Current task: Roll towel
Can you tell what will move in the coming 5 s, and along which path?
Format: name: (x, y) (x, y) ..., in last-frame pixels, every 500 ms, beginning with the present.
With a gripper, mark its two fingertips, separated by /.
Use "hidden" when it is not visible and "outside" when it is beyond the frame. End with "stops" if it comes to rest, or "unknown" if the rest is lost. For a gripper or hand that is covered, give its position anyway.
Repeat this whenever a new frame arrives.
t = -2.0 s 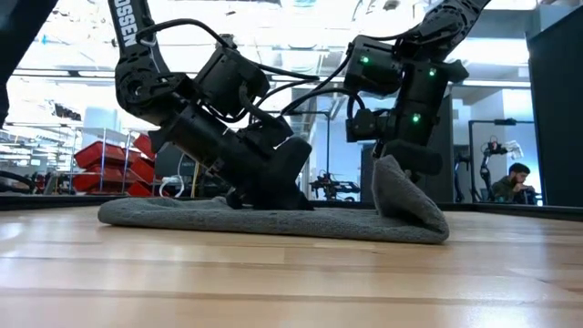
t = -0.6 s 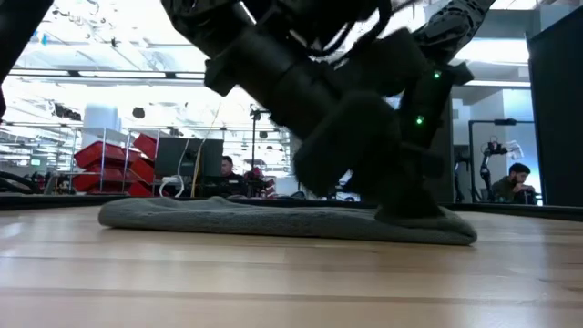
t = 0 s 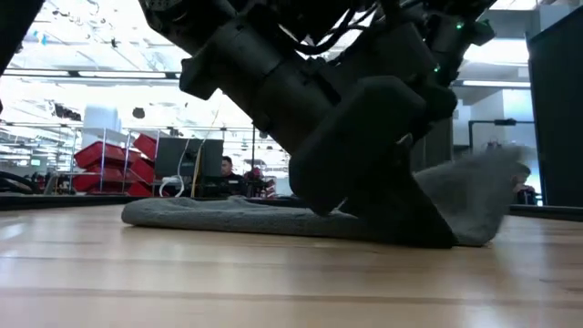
gray towel: (339, 212) (369, 221) (369, 221) (369, 220) (369, 219) (369, 219) (369, 219) (349, 216) (330, 215) (325, 214) (325, 213)
left gripper: (457, 245)/(450, 241) (460, 243)/(453, 240) (447, 225)/(441, 223) (445, 221)/(440, 220) (446, 221)/(440, 219) (444, 221)/(439, 219) (442, 221)/(437, 219) stops
right gripper: (399, 166)/(406, 168) (458, 155)/(464, 153) outside outside (559, 242)/(547, 226) (567, 239)/(556, 225) (574, 236)/(565, 224) (529, 222)/(521, 211) (480, 201)/(474, 190) (442, 182)/(437, 173) (425, 169)/(421, 162)

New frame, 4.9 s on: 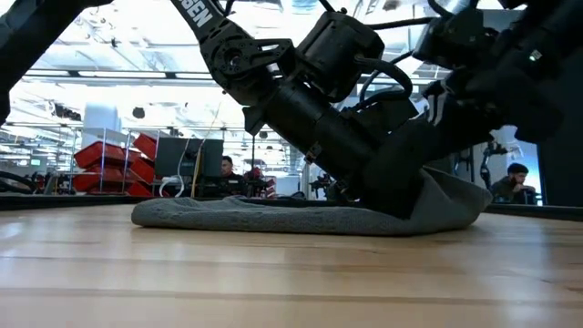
gray towel: (323, 213) (330, 213) (339, 214) (314, 214) (302, 212) (296, 215) (294, 218) (294, 218) (283, 219) (285, 220) (291, 220)
left gripper: (439, 220)/(434, 219) (440, 220)/(435, 219) (438, 221)/(433, 220) (435, 169)/(430, 169) (417, 128)/(412, 128) (390, 156)/(384, 155) (357, 194)/(352, 192) (340, 214)/(336, 212) (329, 216)/(324, 213) (327, 218)/(323, 216) (329, 221)/(324, 219)
right gripper: (414, 167)/(410, 160) (468, 179)/(465, 169) (512, 236)/(496, 219) (472, 211)/(466, 201) (419, 183)/(414, 173) (407, 196)/(401, 187) (402, 212)/(396, 204) (389, 208)/(382, 200) (367, 213)/(359, 205) (374, 214)/(365, 204) (387, 213)/(378, 202)

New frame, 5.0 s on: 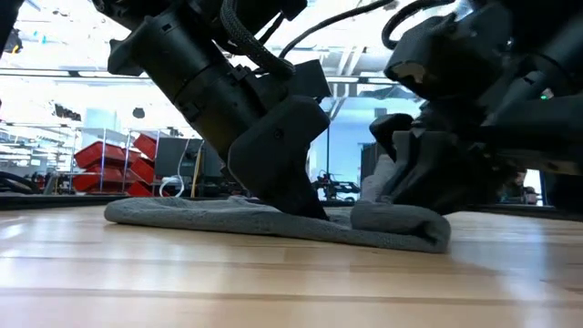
gray towel: (291, 220) (295, 218) (275, 218) (269, 218) (266, 218) (261, 218) (246, 219) (231, 220) (230, 220) (227, 220) (224, 220)
left gripper: (329, 221)/(324, 219) (328, 220)/(323, 218) (327, 219)/(322, 217) (327, 219)/(322, 217) (327, 219)/(322, 217) (328, 219)/(323, 217) (326, 215)/(319, 213) (342, 211)/(331, 207) (394, 211)/(383, 204) (404, 220)/(392, 212) (415, 230)/(401, 220)
right gripper: (387, 213)/(378, 202) (403, 213)/(391, 200) (426, 214)/(412, 202) (415, 209)/(399, 198) (377, 223)/(368, 215) (397, 225)/(389, 218) (397, 221)/(389, 214) (389, 217)/(382, 210) (392, 217)/(384, 210) (409, 178)/(400, 171) (426, 139)/(415, 132)

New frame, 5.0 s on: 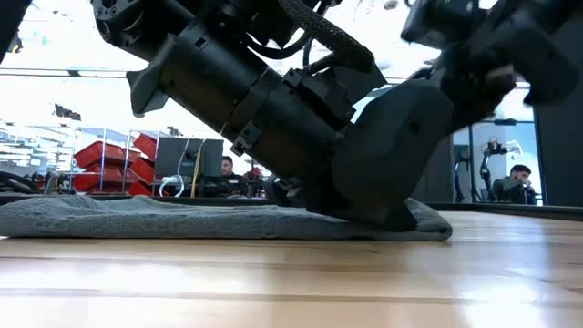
left gripper: (415, 230)/(401, 220) (418, 232)/(405, 224) (421, 234)/(410, 227) (416, 235)/(406, 228) (408, 236)/(399, 229) (410, 235)/(399, 228) (413, 232)/(398, 223) (394, 226)/(384, 220) (381, 227)/(373, 221) (391, 208)/(382, 203) (358, 191)/(349, 188)
right gripper: (426, 139)/(415, 132) (421, 162)/(410, 154) (415, 184)/(406, 176) (408, 193)/(399, 185) (399, 193)/(390, 186) (392, 201)/(377, 193) (384, 212)/(373, 207) (379, 212)/(369, 207) (399, 187)/(392, 183) (399, 210)/(381, 203) (407, 204)/(387, 199)

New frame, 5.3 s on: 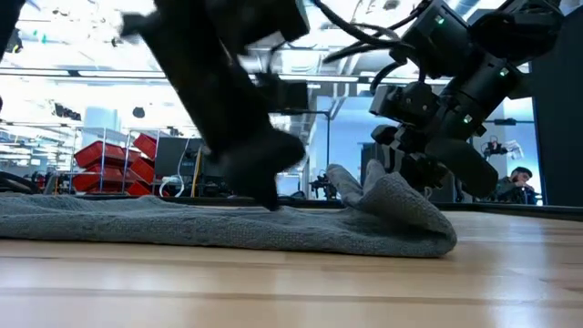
gray towel: (223, 222) (242, 221) (260, 219) (279, 218) (297, 218) (315, 218) (317, 217) (293, 217) (293, 217) (296, 217) (304, 217)
left gripper: (277, 210)/(271, 209) (325, 214)/(320, 212) (373, 217)/(368, 214) (386, 218)/(382, 215) (391, 217)/(387, 215) (396, 217)/(392, 215) (397, 217)/(393, 215) (394, 217)/(389, 215) (331, 165)/(326, 164) (403, 177)/(395, 174) (439, 189)/(427, 186)
right gripper: (408, 204)/(388, 199) (410, 197)/(394, 192) (411, 189)/(400, 185) (408, 191)/(398, 187) (404, 194)/(395, 190) (400, 198)/(391, 193) (384, 201)/(376, 197) (366, 214)/(359, 210) (366, 214)/(358, 211) (367, 214)/(359, 211) (371, 215)/(363, 212)

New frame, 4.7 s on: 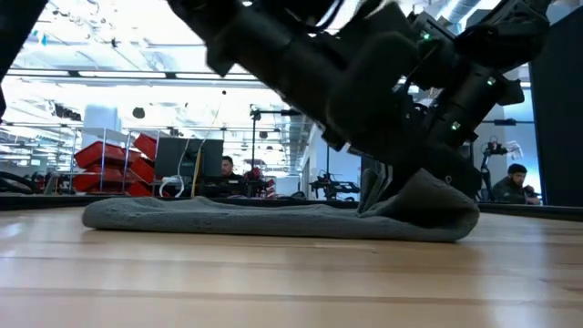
left gripper: (432, 181)/(423, 178) (434, 197)/(423, 194) (403, 225)/(397, 219) (397, 225)/(392, 219) (391, 225)/(387, 219) (390, 225)/(386, 220) (390, 225)/(386, 220) (394, 225)/(390, 220) (408, 211)/(402, 208) (371, 164)/(365, 163) (340, 208)/(334, 207)
right gripper: (368, 214)/(360, 211) (372, 215)/(363, 212) (367, 215)/(359, 211) (372, 214)/(365, 210) (378, 213)/(371, 209) (391, 209)/(384, 205) (406, 204)/(399, 201) (435, 178)/(427, 173) (463, 237)/(455, 230) (450, 228)/(443, 221) (435, 222)/(428, 214)

